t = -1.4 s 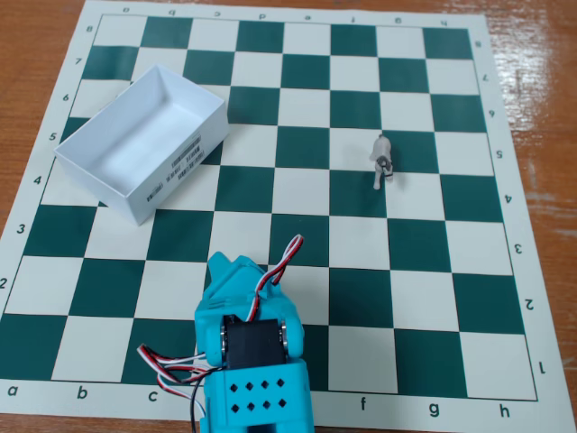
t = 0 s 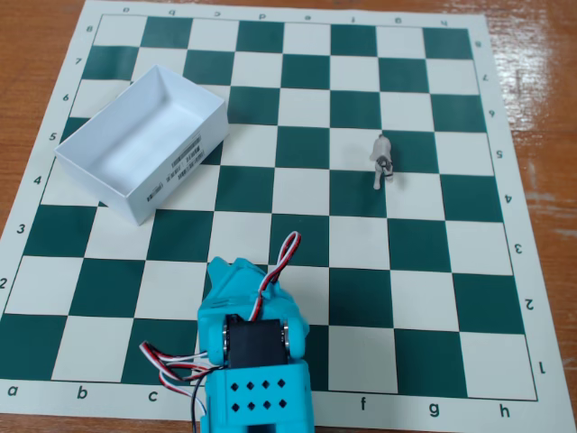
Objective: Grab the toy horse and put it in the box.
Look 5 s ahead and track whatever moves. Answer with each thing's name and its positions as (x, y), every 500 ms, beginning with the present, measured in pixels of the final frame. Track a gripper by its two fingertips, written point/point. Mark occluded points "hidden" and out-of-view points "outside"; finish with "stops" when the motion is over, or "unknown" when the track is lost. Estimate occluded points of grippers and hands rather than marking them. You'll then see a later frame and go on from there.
small gray toy horse: (382, 160) (382, 160) (382, 160) hidden hidden hidden hidden hidden (345, 143) (214, 99) (151, 63)
gripper: outside (276, 383)/(294, 334) (335, 261)/(355, 213) (367, 209)/(384, 161) (375, 222)/(390, 177) (385, 217)/(400, 173) (376, 212)/(389, 168) (376, 211)/(377, 205) (338, 196)/(339, 193) (212, 132)/(212, 129) (133, 53)/(132, 50)

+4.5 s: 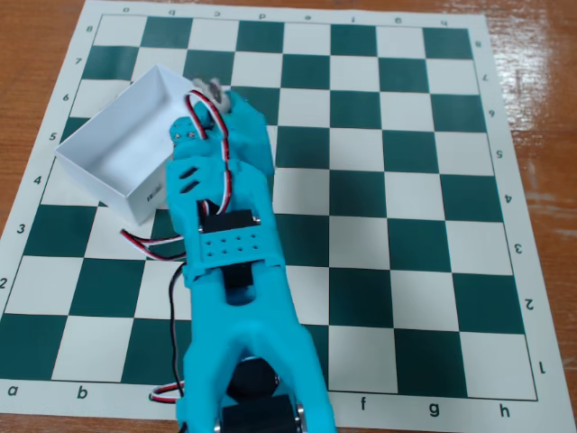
small gray toy horse: (214, 99) (151, 63) (150, 87) (166, 127) (169, 134) stops
gripper: (212, 132)/(212, 129) (133, 53)/(132, 50) (125, 61)/(124, 58) (115, 58)/(101, 18) (218, 94)/(216, 45) (274, 231)/(293, 184) (267, 369)/(292, 323) outside/(288, 406) stops

